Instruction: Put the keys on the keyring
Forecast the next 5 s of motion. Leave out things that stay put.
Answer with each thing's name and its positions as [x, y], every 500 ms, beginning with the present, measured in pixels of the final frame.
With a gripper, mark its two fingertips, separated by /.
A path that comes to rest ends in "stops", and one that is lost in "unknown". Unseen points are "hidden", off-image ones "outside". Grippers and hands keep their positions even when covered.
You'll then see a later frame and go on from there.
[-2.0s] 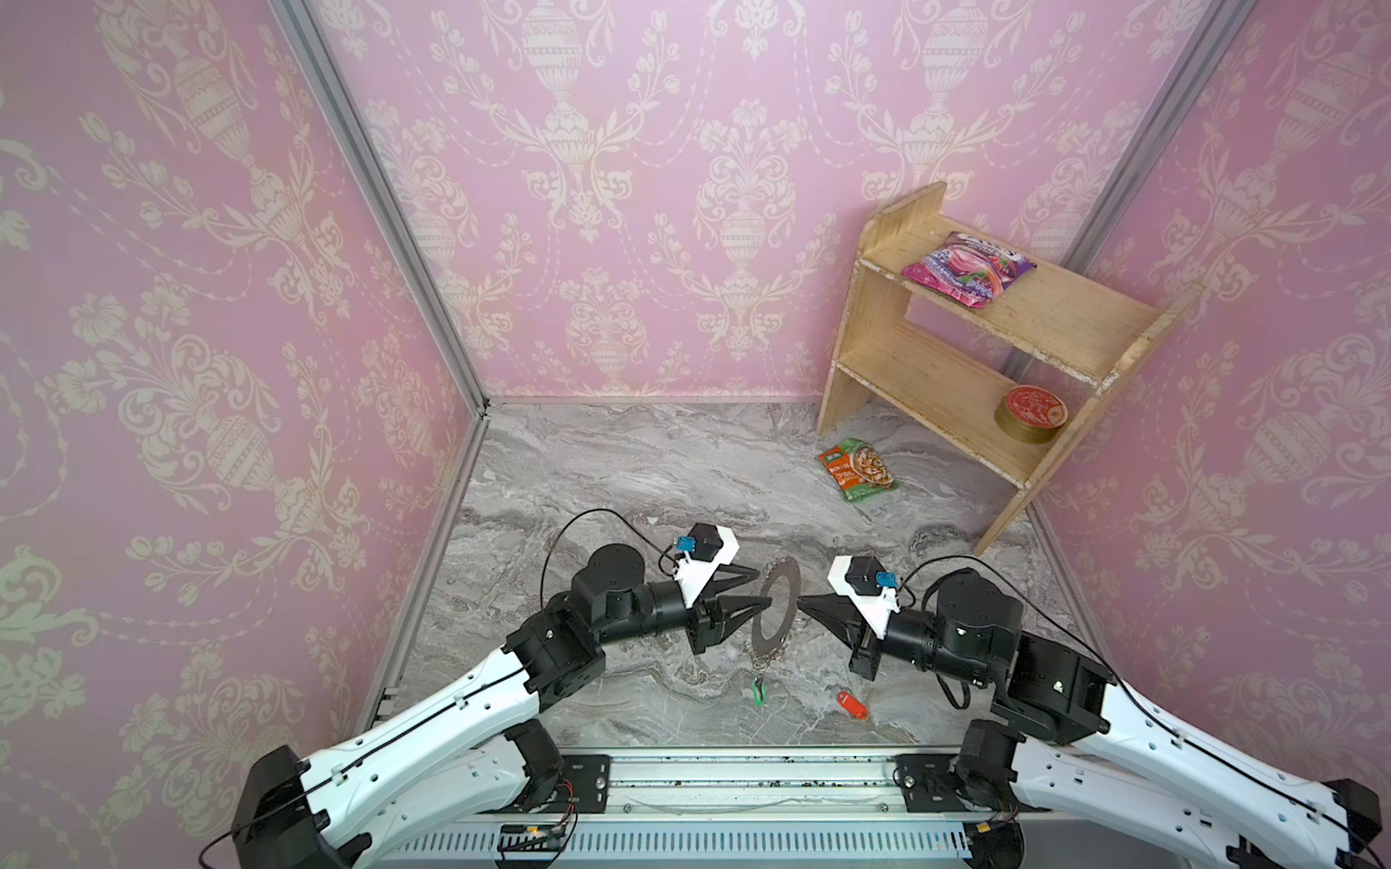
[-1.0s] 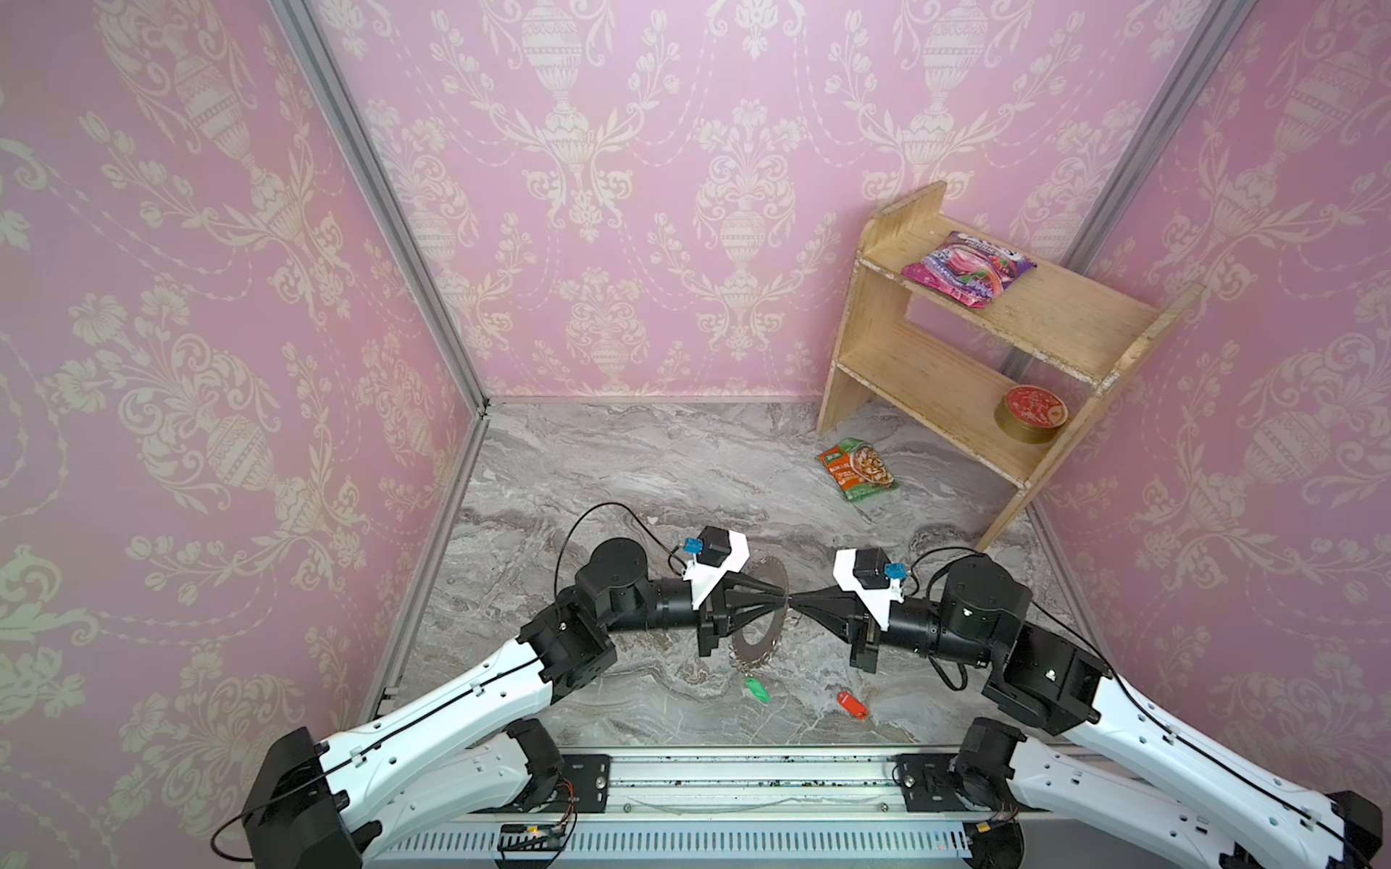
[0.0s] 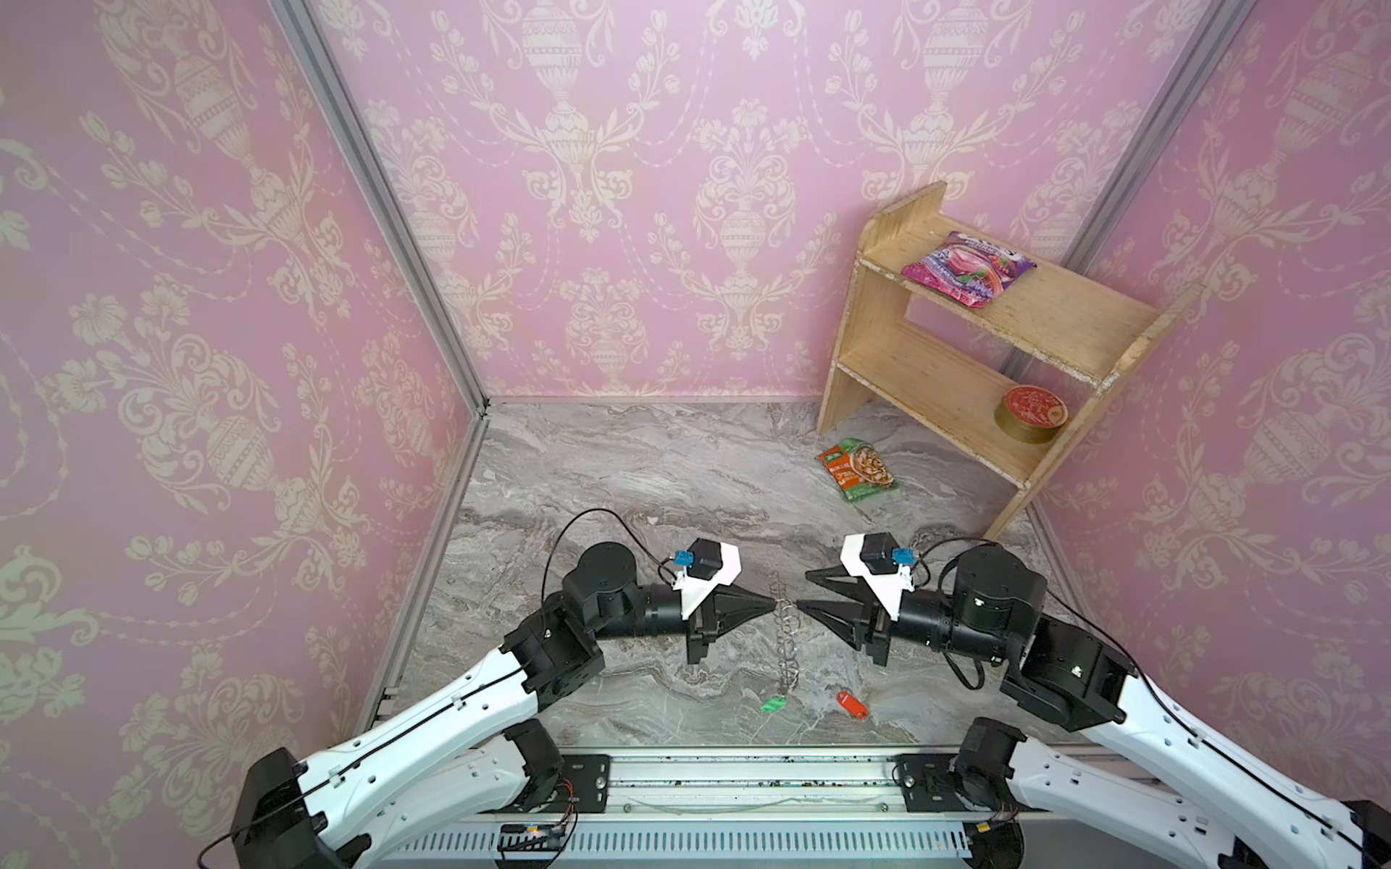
metal keyring disc: [785, 637] [780, 633] [775, 630] [772, 639] [770, 630] [763, 623] [752, 633] [750, 637] [754, 629] [752, 633] [754, 640]
key with green tag: [776, 704] [777, 702] [777, 699] [789, 719] [775, 699] [760, 693] [753, 710] [743, 713] [749, 701] [754, 707] [774, 714]
robot's right gripper: [798, 603]/[805, 578] [798, 615]/[805, 586] [791, 604]/[793, 584] [780, 611]/[781, 594] [791, 613]/[792, 600] [783, 612]/[784, 609] [782, 634]/[782, 619] [775, 641]/[774, 622] [772, 637]/[771, 617] [769, 632]/[768, 627] [775, 624]/[775, 624]

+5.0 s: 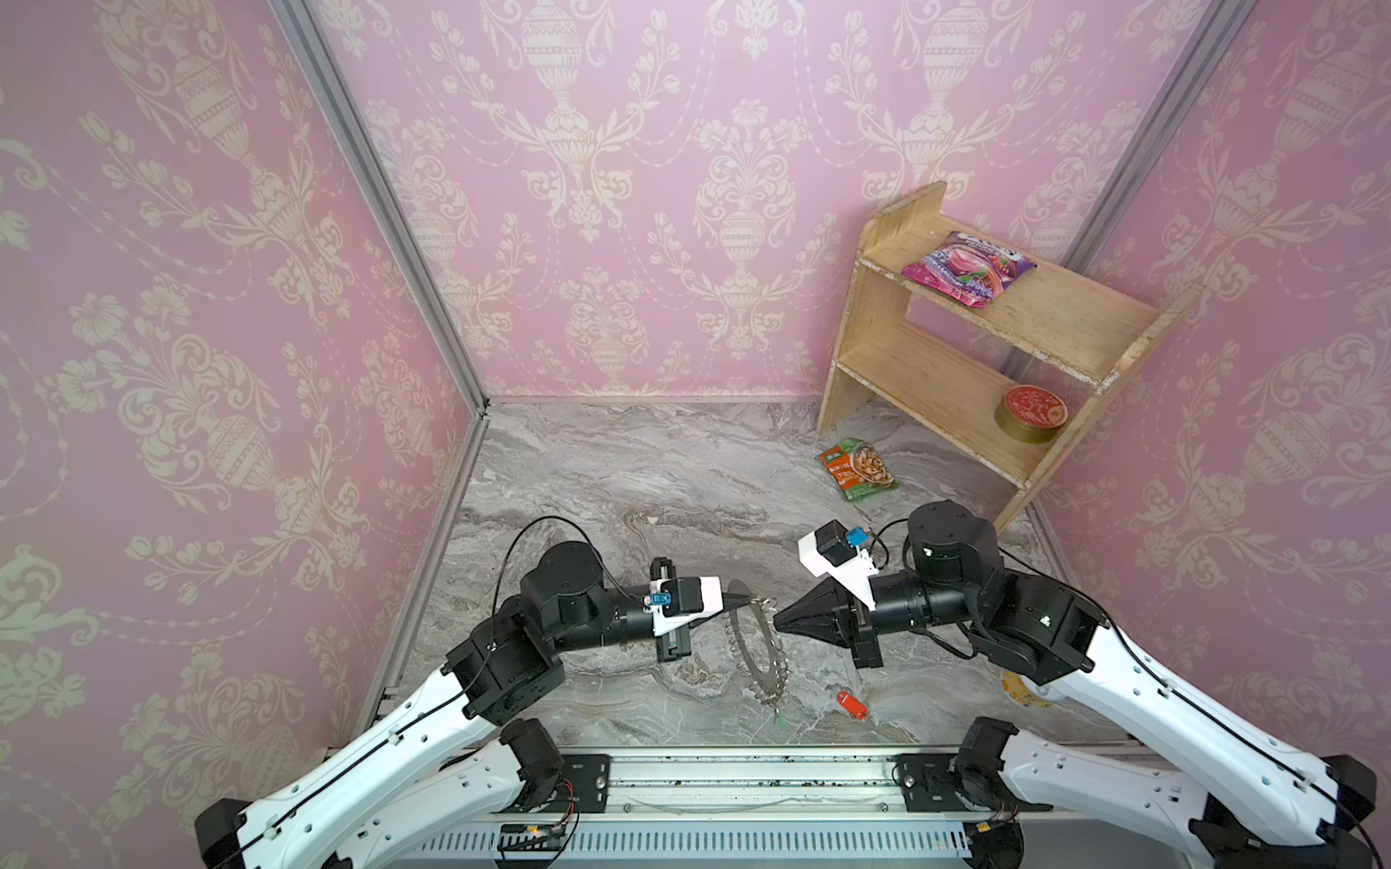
metal keyring disc: [754, 641] [780, 639] [782, 626] [787, 629] [781, 630] [779, 646] [778, 662] [779, 653] [779, 646] [781, 660] [787, 660]
key with green tag: [776, 715] [787, 713] [754, 691] [781, 698] [788, 706] [785, 721] [782, 736] [777, 723] [770, 711] [775, 736] [786, 736]
robot's left gripper: [748, 600]/[748, 600] [732, 565]/[743, 607] [770, 586]/[772, 599] [777, 595]/[778, 609] [782, 600]/[782, 608] [784, 618]/[784, 618] [778, 633]/[778, 633] [780, 629]/[780, 629] [781, 629]/[781, 629] [781, 632]/[781, 633] [780, 617]/[781, 625]
robot's right gripper: [775, 623]/[775, 623] [785, 616]/[785, 616] [789, 608]/[789, 608] [790, 606]/[790, 606] [790, 607]/[790, 607] [795, 621]/[796, 600] [807, 636]/[807, 614] [795, 641]/[794, 621] [787, 640]/[786, 629] stops

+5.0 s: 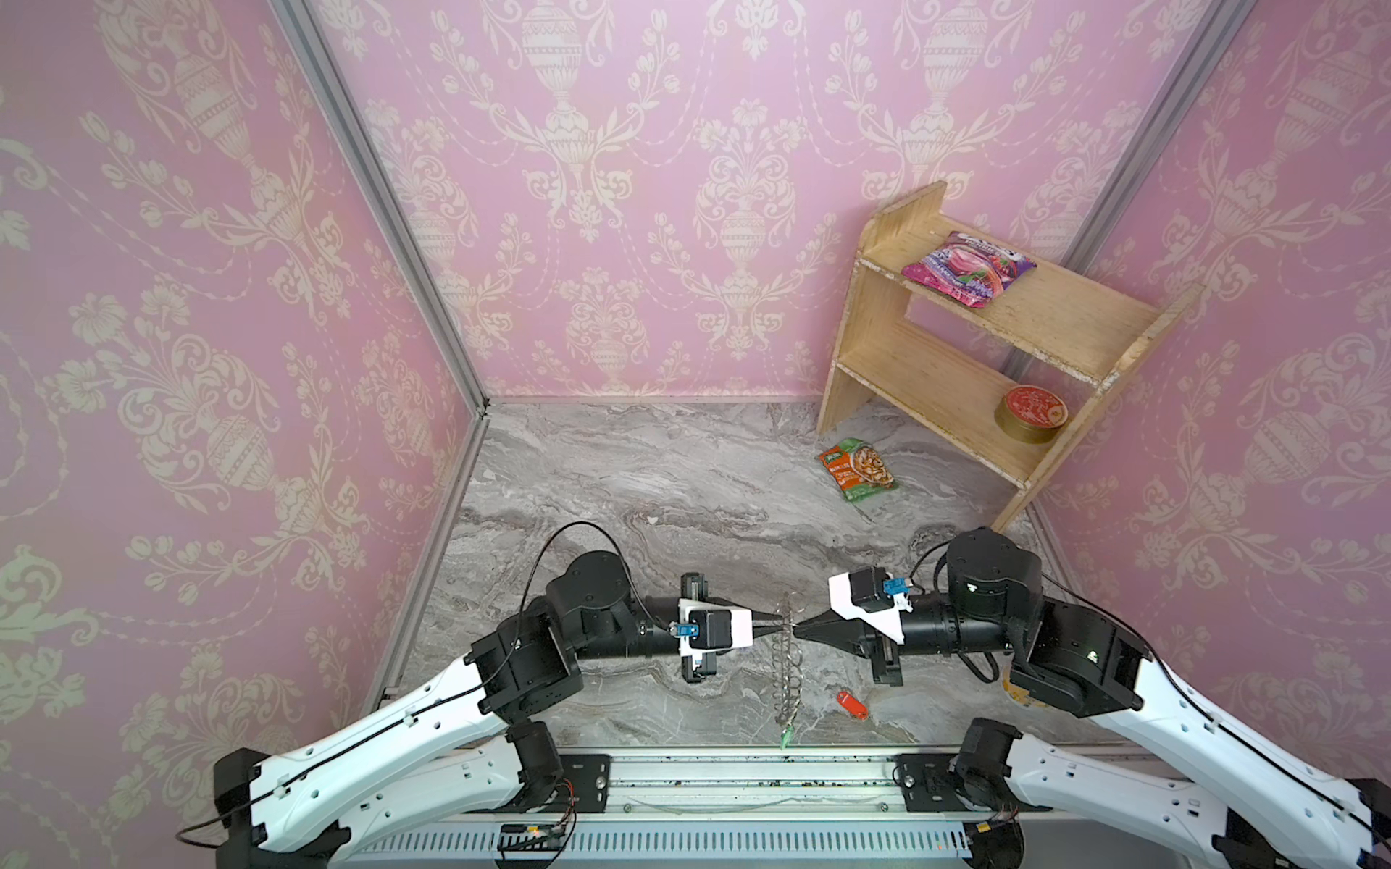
metal keyring disc: [787, 660] [790, 656] [790, 646] [789, 652] [782, 654] [780, 654] [774, 641] [763, 637] [757, 626] stops
key with green tag: [787, 736] [779, 733] [773, 714] [787, 727] [781, 730] [745, 702] [752, 706] [793, 706] [770, 697] [739, 680] [745, 693]
robot's left gripper: [780, 618]/[780, 626] [783, 614]/[784, 627] [789, 614]/[790, 626] [791, 625]/[791, 626] [786, 627]/[786, 627] [781, 629]/[781, 629] [775, 616]/[775, 617] [766, 605]/[766, 605] [752, 599]/[752, 599] stops
robot's right gripper: [794, 632]/[794, 632] [798, 628]/[798, 628] [799, 626]/[799, 626] [798, 625]/[798, 625] [795, 645]/[793, 630] [796, 646]/[795, 635] [800, 657]/[797, 630] [804, 626]/[815, 583] [820, 601]/[862, 576] [838, 635]/[883, 633] [846, 696]/[869, 707]

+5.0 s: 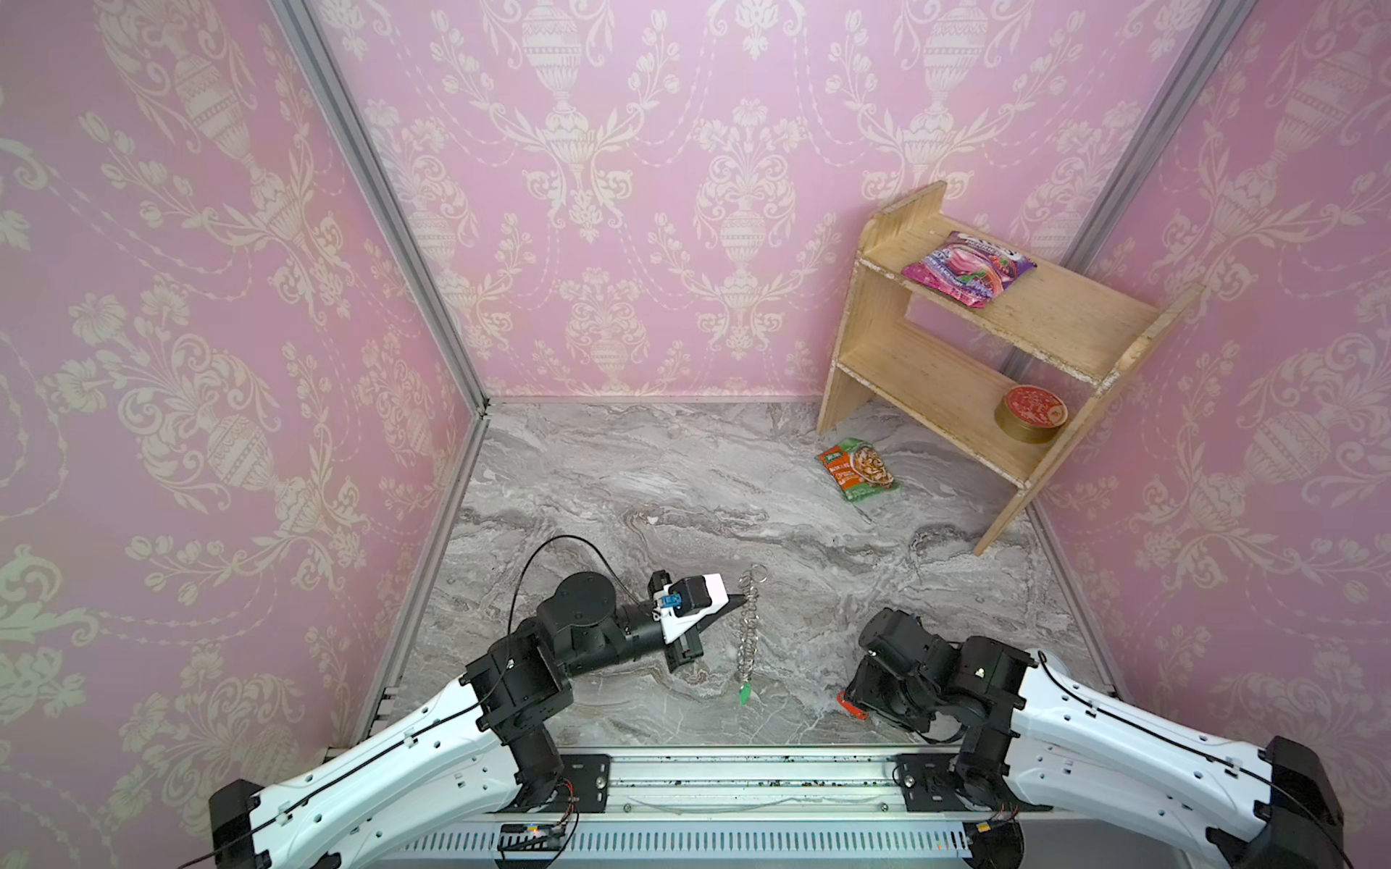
key with green tag: [745, 693] [761, 689] [767, 671] [762, 681] [750, 691] [741, 695] [741, 687] [739, 688] [746, 692] stops
key with red tag: [848, 702] [848, 702] [843, 702] hidden hidden hidden hidden [850, 658] [850, 658] [846, 658] [831, 656]
robot's right gripper: [846, 695]/[869, 707] [841, 705]/[874, 729] [822, 686]/[853, 716] [836, 671]/[868, 702] [844, 675]/[886, 697] [851, 687]/[903, 713] [797, 649]/[843, 677] [821, 617]/[860, 631] [845, 630]/[872, 643] [830, 643]/[859, 663] [797, 644]/[828, 660]

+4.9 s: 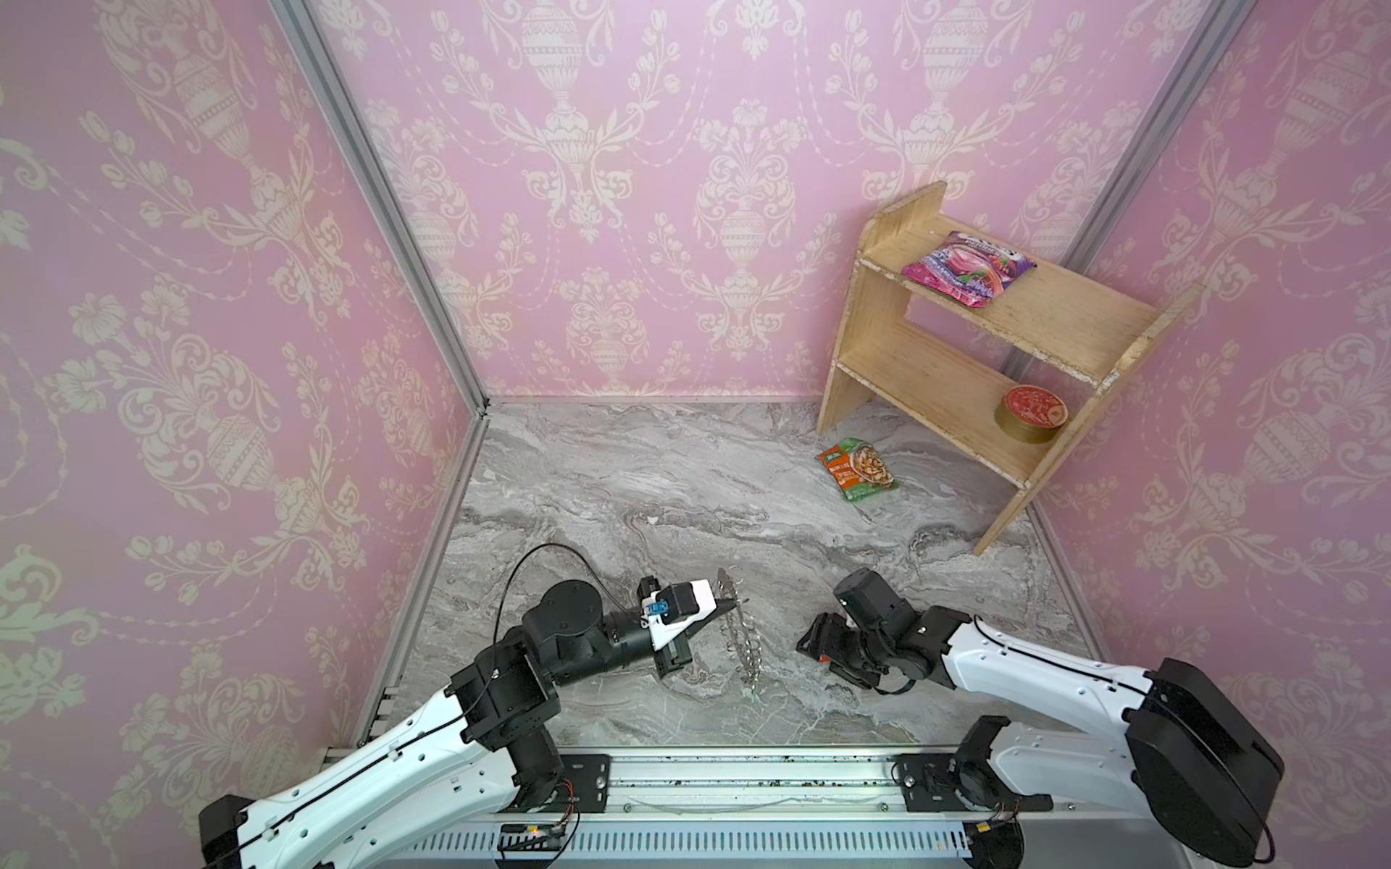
key with red tag: [830, 656] [832, 653] [832, 652] [831, 655] [823, 662] [818, 665] [819, 665] [819, 665] [821, 666] [817, 665] [780, 666]
robot's right gripper: [799, 647]/[829, 666] [819, 617]/[860, 628] [802, 621]/[845, 632] [799, 637]/[842, 647] [785, 658]/[828, 671] [830, 671]/[863, 669] [821, 688]/[845, 678] [824, 676]/[838, 671] [825, 678]/[832, 675] [828, 677]/[828, 677] [787, 665]/[787, 665]

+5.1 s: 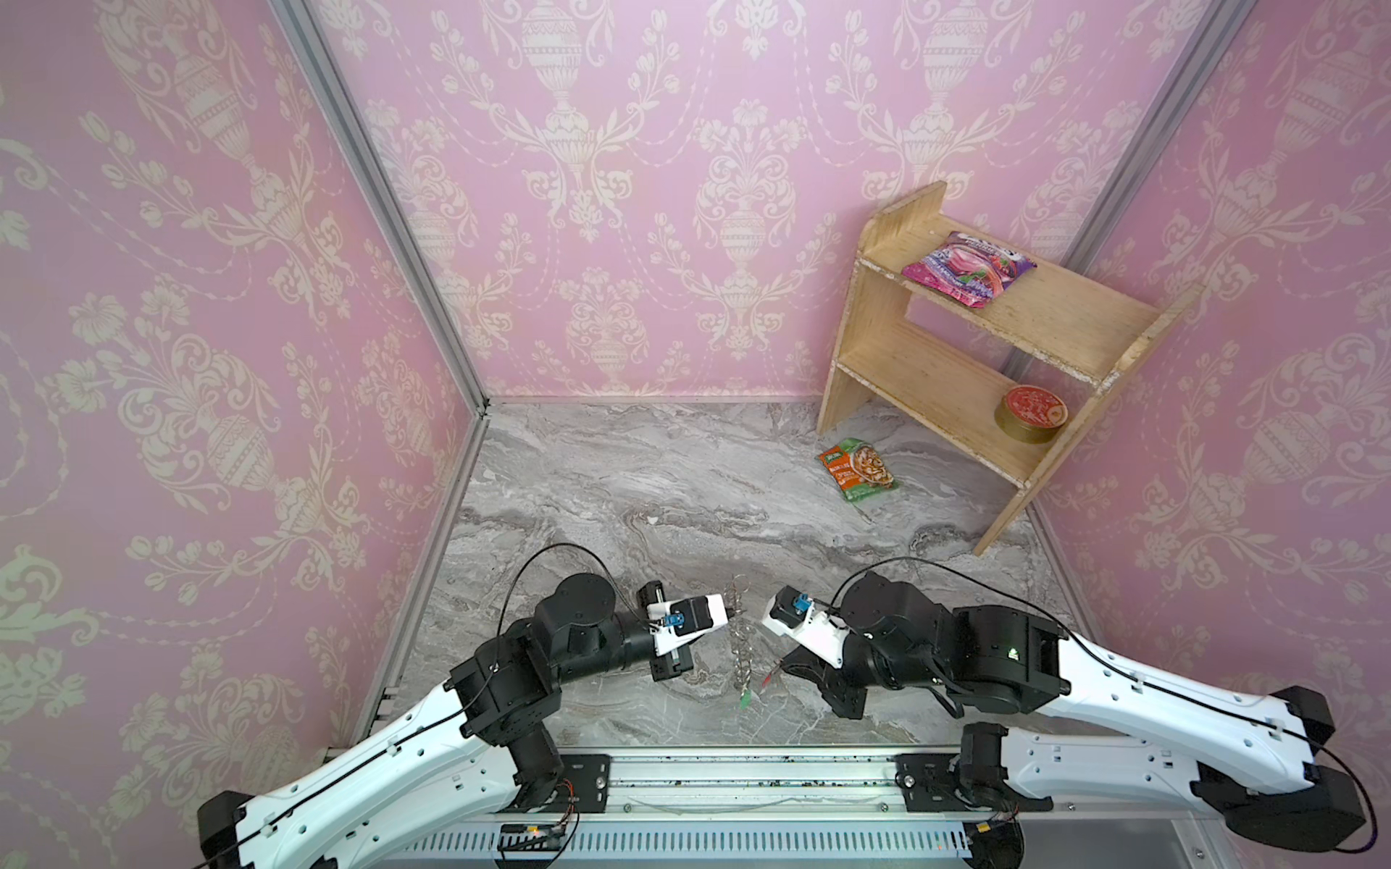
metal keyring disc: [741, 632] [756, 652] [765, 634] stops
key with red tag: [772, 673] [785, 643] [804, 630] [801, 627] [796, 623] [787, 623] stops
robot's left gripper: [732, 613]/[732, 613] [751, 629]/[751, 630] [765, 619]/[765, 619] stops
robot's right gripper: [783, 665]/[783, 665] [795, 637]/[795, 637] [812, 627]/[812, 627] [808, 621]/[808, 621] [805, 618]/[805, 618] [793, 616]/[793, 616] stops

